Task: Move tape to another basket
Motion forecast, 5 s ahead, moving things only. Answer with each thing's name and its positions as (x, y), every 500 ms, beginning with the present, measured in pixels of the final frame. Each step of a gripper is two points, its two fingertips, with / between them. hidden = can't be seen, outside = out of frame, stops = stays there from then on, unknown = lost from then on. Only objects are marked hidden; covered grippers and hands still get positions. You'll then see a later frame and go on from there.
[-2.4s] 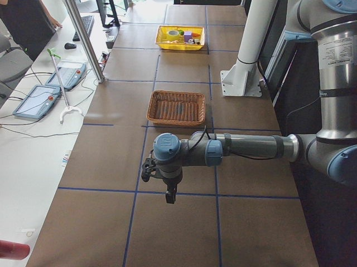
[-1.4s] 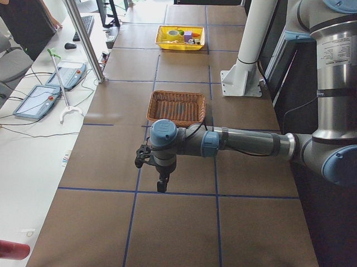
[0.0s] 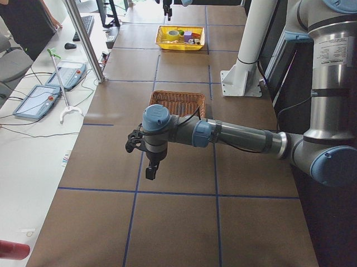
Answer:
yellow tape roll: (173, 36) (173, 36) (173, 36) (171, 34) (169, 31) (167, 28) (163, 25) (162, 24) (166, 24) (176, 21) (188, 15)
robot's left gripper: (153, 176)/(160, 158) (152, 176)/(160, 158) (152, 176)/(160, 158) (152, 176)/(160, 158) (151, 175)/(159, 157) (148, 167)/(157, 149) (143, 145)/(149, 128) (147, 118)/(148, 100) (158, 88)/(156, 69) (174, 60)/(174, 41) (186, 31)/(183, 12)
robot's right gripper: (170, 28)/(166, 24) (171, 33)/(167, 29) (173, 36)/(169, 32) (172, 36)/(170, 35) (169, 32)/(168, 31) (165, 27)/(165, 26) (162, 24)/(162, 24) (162, 26)/(162, 25) (168, 27)/(168, 28) (180, 27)/(180, 28) (192, 21)/(191, 23)

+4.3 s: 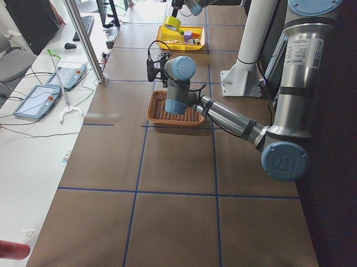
yellow tape roll: (172, 23) (184, 17) (195, 10) (201, 7) (201, 7) (201, 7) (202, 8) stops
robot's left gripper: (169, 70)/(168, 51) (181, 41)/(179, 22) (192, 20)/(188, 1) (198, 13)/outside (204, 16)/outside (211, 14)/outside (211, 12)/outside (210, 10)/outside (208, 9)/outside (207, 7)/outside (206, 5)/outside
robot's right gripper: (176, 27)/(175, 28) (188, 24)/(188, 25) (195, 16)/(194, 18) (198, 14)/(197, 16) (199, 14)/(198, 17) (200, 16)/(199, 19) (203, 18)/(202, 21) stops

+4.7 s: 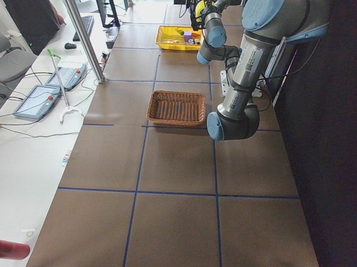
yellow tape roll: (204, 9) (205, 9) (206, 8) (207, 8) (206, 8) (202, 11) (192, 23) (186, 45) (180, 66) (175, 84) (173, 95)
robot's left gripper: (207, 7)/outside (205, 3)/outside (205, 2)/outside (205, 2)/outside (205, 2)/outside (201, 5)/(200, 1) (190, 18)/(190, 14) (183, 39)/(182, 36) (178, 62)/(178, 59) (174, 82)/(174, 80) (172, 94)/(172, 91)
robot's right gripper: (204, 19)/(203, 22) (204, 19)/(204, 22) (204, 19)/(203, 22) (204, 11)/(200, 25) (200, 11)/(197, 25) (191, 13)/(189, 24) (177, 16)/(178, 22) (169, 24)/(171, 25) (169, 28)/(169, 24) (172, 21)/(170, 16) (175, 13)/(172, 8)

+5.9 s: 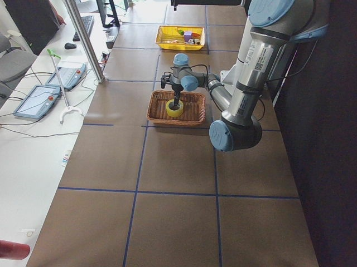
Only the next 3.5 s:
robot's left gripper: (175, 106)/(176, 98) (164, 105)/(169, 96) (147, 129)/(155, 118) (151, 178)/(158, 160) (164, 196)/(169, 177) stops
robot's right gripper: (175, 12)/(172, 8) (175, 8)/(172, 3) (180, 4)/outside (183, 4)/(181, 0) stops

